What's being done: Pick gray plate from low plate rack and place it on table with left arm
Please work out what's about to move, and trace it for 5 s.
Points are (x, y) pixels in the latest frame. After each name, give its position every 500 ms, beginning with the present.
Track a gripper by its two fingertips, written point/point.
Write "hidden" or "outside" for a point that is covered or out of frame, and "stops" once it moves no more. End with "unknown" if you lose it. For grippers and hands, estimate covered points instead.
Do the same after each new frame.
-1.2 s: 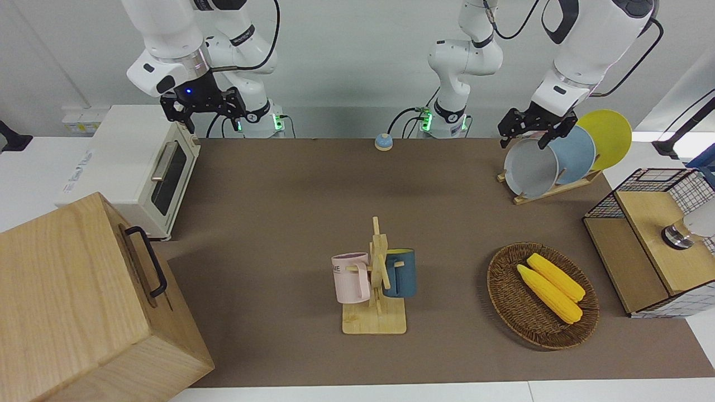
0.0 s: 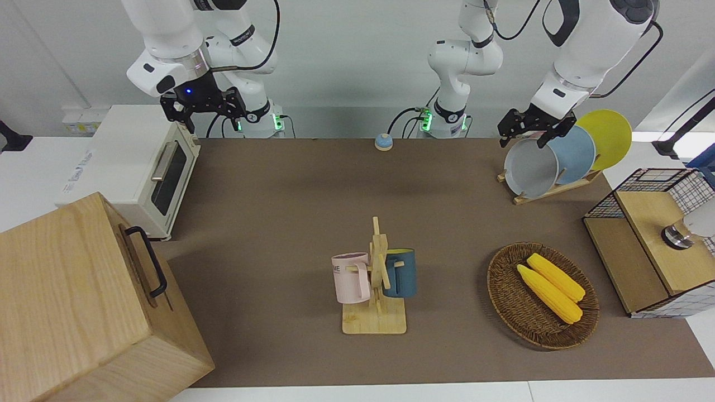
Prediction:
robot's left gripper: (504, 145)/(538, 145) (501, 138)/(535, 138) (495, 131)/(527, 131) (497, 134)/(529, 132) (516, 139)/(547, 133) (528, 142)/(558, 135) (539, 146)/(568, 137) (535, 153)/(564, 144) (536, 158)/(562, 149) (548, 158)/(552, 156) (550, 154)/(554, 153)

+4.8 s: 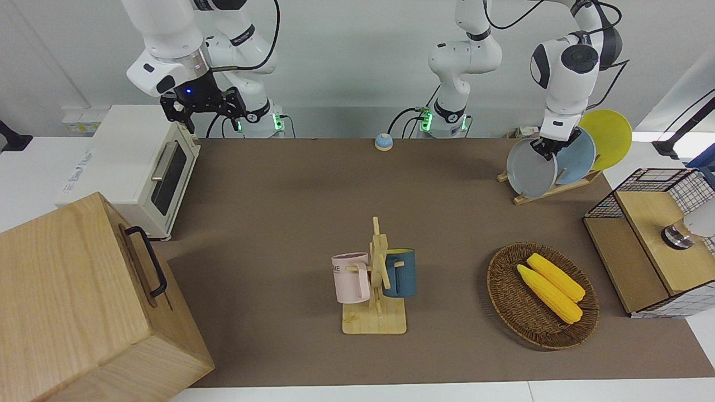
gray plate: (532, 168) (540, 157) (534, 148) (496, 155) (471, 156) (462, 165) (450, 174) (440, 178) (438, 181) (436, 185) (435, 188)
robot's left gripper: (548, 158)/(552, 156) (557, 145)/(561, 143) (553, 136)/(557, 135) (518, 146)/(521, 145) (492, 153)/(495, 153) (484, 161)/(487, 162) (470, 174)/(473, 175) (459, 177)/(462, 178) (457, 178)/(463, 180) (455, 176)/(470, 182) (465, 176)/(484, 180)

